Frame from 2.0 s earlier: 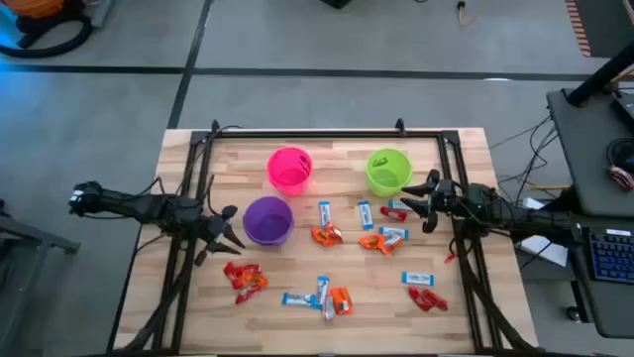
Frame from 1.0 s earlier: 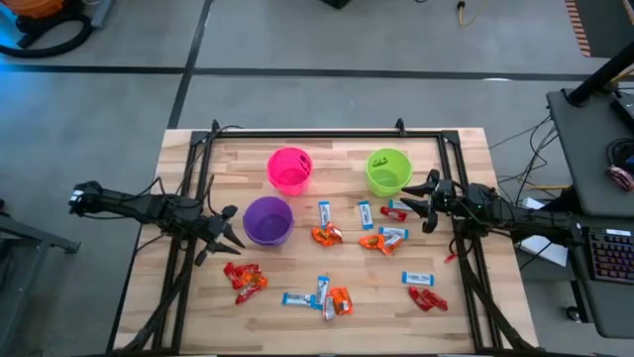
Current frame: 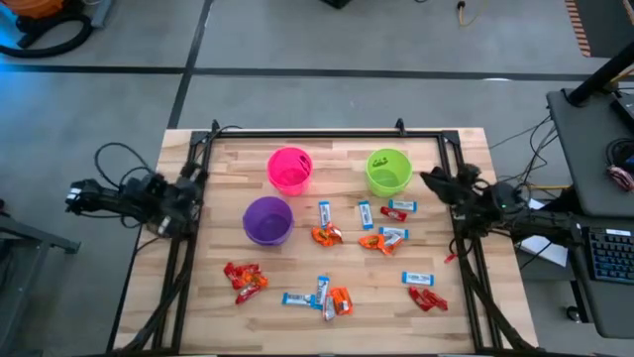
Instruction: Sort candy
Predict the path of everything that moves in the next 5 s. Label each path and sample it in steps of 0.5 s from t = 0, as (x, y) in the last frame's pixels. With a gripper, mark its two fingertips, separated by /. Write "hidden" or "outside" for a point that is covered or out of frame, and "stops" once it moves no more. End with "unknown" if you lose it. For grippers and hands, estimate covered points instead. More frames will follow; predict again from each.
robot's left gripper: (202, 191)/(198, 197) (254, 205)/(255, 209) (261, 223)/(262, 226) (269, 221)/(270, 225) (263, 200)/(263, 205) (268, 197)/(268, 202) stops
robot's right gripper: (417, 180)/(413, 176) (426, 198)/(430, 200) (423, 201)/(428, 202) (409, 205)/(417, 206) (395, 215)/(402, 216) (389, 220)/(396, 217) (380, 240)/(388, 236) (375, 242)/(387, 236) (376, 241)/(382, 239) (375, 242)/(375, 242) (356, 220)/(356, 220)

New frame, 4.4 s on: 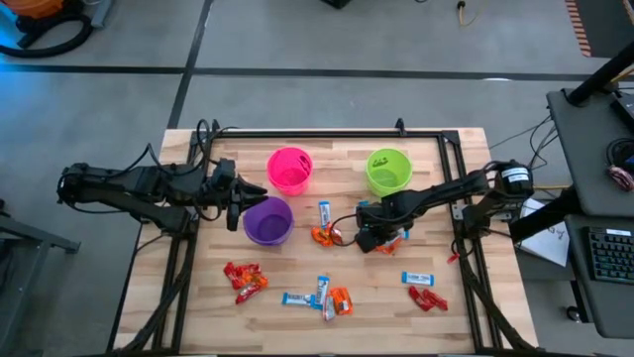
orange candy packet: hidden hidden hidden (374, 157) (383, 161) (385, 172) (387, 175) (387, 176) hidden hidden hidden
robot's left gripper: (267, 193)/(268, 197) (267, 193)/(268, 197) (268, 182)/(269, 186) (251, 135)/(254, 138) (253, 139)/(256, 141) (254, 149)/(257, 151) (262, 169)/(266, 171) (238, 269)/(242, 270) (229, 277)/(234, 277) (224, 271)/(234, 271) (227, 272)/(235, 273)
robot's right gripper: (375, 243)/(377, 242) (363, 232)/(363, 232) (353, 173)/(353, 173) (384, 153)/(385, 153) (394, 150)/(394, 150) (397, 160)/(398, 160) (390, 160)/(396, 154) (379, 168)/(387, 161) (378, 178)/(386, 171) (376, 190)/(384, 183) (375, 193)/(384, 185)

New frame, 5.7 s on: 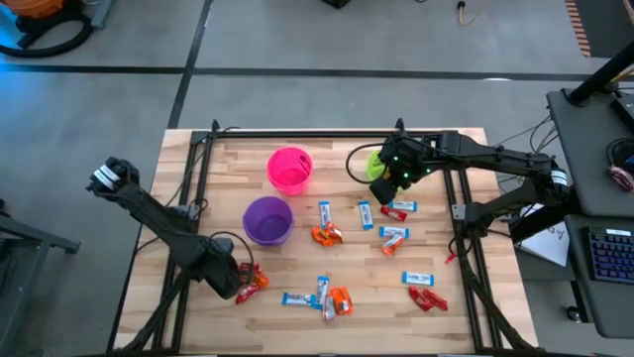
red candy bar: hidden (255, 212) (263, 202) hidden hidden hidden (270, 229) (273, 227) hidden (276, 227) (276, 227)
robot's left gripper: (231, 277)/(231, 277) (248, 237)/(248, 237) (265, 195)/(265, 195) (269, 197)/(270, 197) (269, 215)/(269, 215) (268, 221)/(268, 221) (267, 214)/(267, 215) (269, 212)/(269, 213) (267, 214)/(271, 218) (274, 199)/(276, 204) (256, 183)/(258, 188)
robot's right gripper: (375, 192)/(384, 185) (375, 190)/(384, 182) (375, 190)/(384, 182) (375, 190)/(384, 182) (375, 190)/(384, 182) (375, 190)/(384, 182) (375, 190)/(384, 182) (375, 190)/(384, 182) (375, 190)/(384, 182) (371, 204)/(381, 198) (366, 218)/(378, 213)

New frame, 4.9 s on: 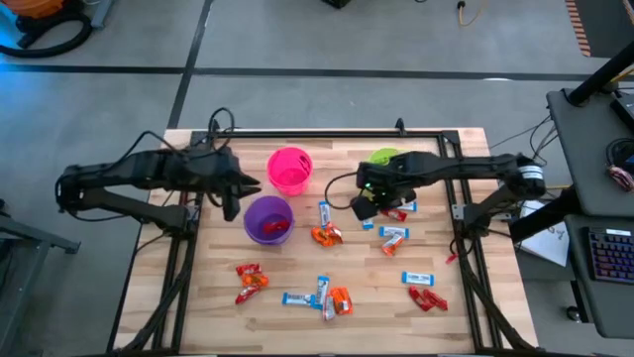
blue and white candy bar: (366, 214) (366, 214) (366, 214) (366, 214) hidden (339, 213) (339, 213) (339, 213) (339, 213) (333, 214) (322, 192)
robot's left gripper: (259, 185)/(260, 190) (248, 175)/(250, 180) (245, 158)/(247, 163) (244, 149)/(246, 154) stops
robot's right gripper: (366, 215)/(378, 210) (360, 223)/(371, 216) (362, 224)/(373, 218) (361, 226)/(366, 223) (349, 219)/(352, 218) (328, 195)/(329, 194) (336, 211)/(343, 208) (336, 219)/(345, 214) (340, 222)/(344, 220) (342, 217)/(342, 217) (325, 196)/(325, 196)

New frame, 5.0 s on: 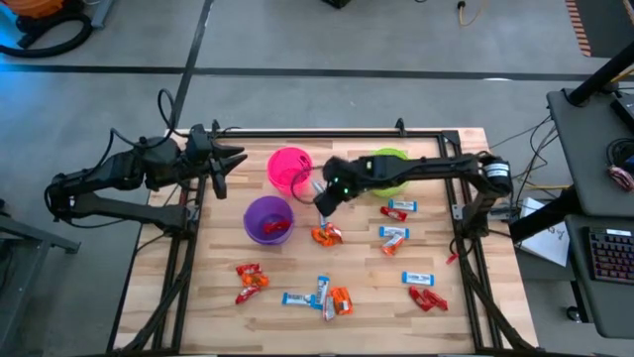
blue and white candy bar: (322, 192) (310, 177) (298, 161) (301, 178) (290, 178) stops
robot's left gripper: (245, 150)/(247, 155) (245, 149)/(247, 154) (242, 146)/(245, 150) (236, 152)/(238, 154) (239, 180)/(241, 182) (231, 243)/(233, 245) (235, 274)/(236, 278) (238, 263)/(239, 270) (241, 259)/(243, 269) (243, 265)/(245, 273) (242, 267)/(243, 275)
robot's right gripper: (325, 196)/(325, 196) (308, 173)/(308, 173) (304, 161)/(304, 161) (303, 164)/(303, 164) (308, 155)/(308, 155) (319, 156)/(319, 156) (330, 179)/(330, 179) (338, 193)/(338, 193) stops

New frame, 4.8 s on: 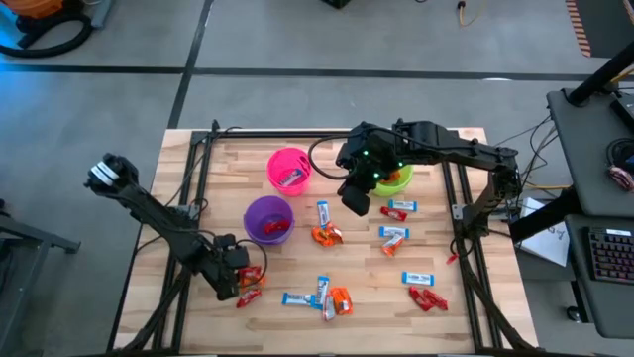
red candy bar: (249, 271) (249, 269) (246, 267) (243, 248) (252, 215) (267, 203) (270, 212) (266, 222) (263, 226) stops
robot's left gripper: (242, 267)/(243, 276) (242, 268)/(243, 273) (240, 269)/(240, 270) (232, 263)/(231, 264) (248, 206)/(248, 207) (261, 205)/(261, 206) (263, 214)/(263, 215) (263, 212)/(264, 218) (266, 204)/(267, 212) (264, 183)/(266, 190) (246, 163)/(250, 170)
robot's right gripper: (340, 194)/(340, 194) (340, 194)/(340, 194) (340, 193)/(340, 193) (339, 182)/(339, 182) (341, 166)/(341, 166) (341, 151)/(341, 151) (343, 145)/(343, 145) (344, 143)/(344, 143) (351, 159)/(351, 159) (370, 197)/(370, 197) (400, 239)/(400, 236)

